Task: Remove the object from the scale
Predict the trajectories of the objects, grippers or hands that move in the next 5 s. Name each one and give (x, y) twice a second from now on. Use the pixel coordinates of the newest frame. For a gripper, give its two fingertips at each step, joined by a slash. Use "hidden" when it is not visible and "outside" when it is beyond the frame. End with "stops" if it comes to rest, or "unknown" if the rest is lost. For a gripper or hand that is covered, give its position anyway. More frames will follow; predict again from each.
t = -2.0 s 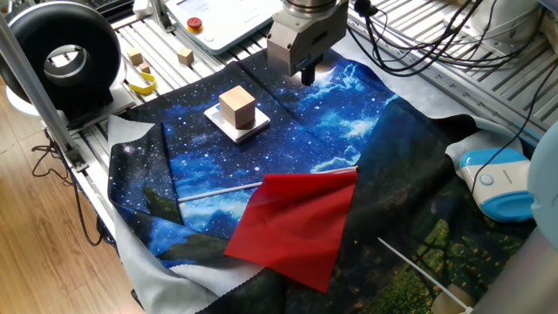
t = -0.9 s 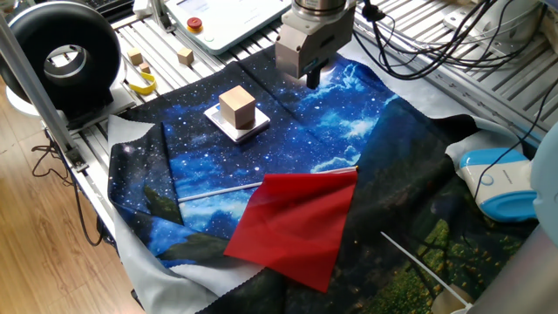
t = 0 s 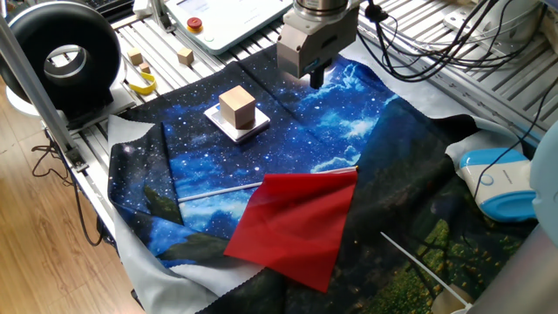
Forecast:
robot gripper: (315, 88)/(319, 85) (312, 90)/(317, 87) (309, 87)/(314, 84) (306, 84)/(310, 81) (305, 82)/(309, 80) (306, 83)/(311, 81) (305, 84)/(310, 81) (280, 78)/(284, 75) (253, 83)/(257, 80) (241, 92)/(245, 89) (233, 96)/(241, 92)

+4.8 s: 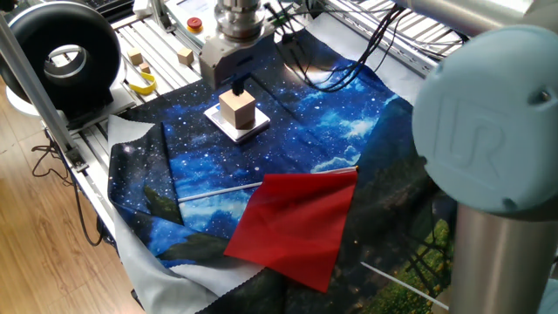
large wooden cube: (237, 107) (237, 107) (237, 107) (237, 107) (237, 107) (238, 107) (240, 103) (256, 96) (279, 90) (291, 90) (266, 104)
robot gripper: (236, 95)/(241, 92) (228, 99)/(242, 91) (219, 100)/(254, 83) (221, 103)/(256, 85) (221, 107)/(254, 92) (223, 110)/(251, 96) (227, 106)/(251, 92) (242, 99)/(267, 85) (266, 92)/(289, 78) (280, 93)/(301, 78) (251, 106)/(277, 93)

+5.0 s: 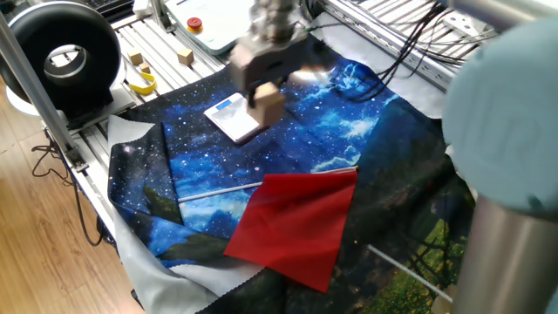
large wooden cube: (266, 104) (247, 126) (229, 148) (222, 156) stops
robot gripper: (251, 106)/(277, 93) (232, 128)/(259, 115) (213, 150)/(240, 137) (206, 157)/(233, 144) (206, 155)/(232, 142) (207, 153)/(232, 140) (206, 153)/(231, 140) (204, 156)/(232, 140) (201, 158)/(236, 140) (202, 153)/(239, 133) (205, 147)/(242, 126)

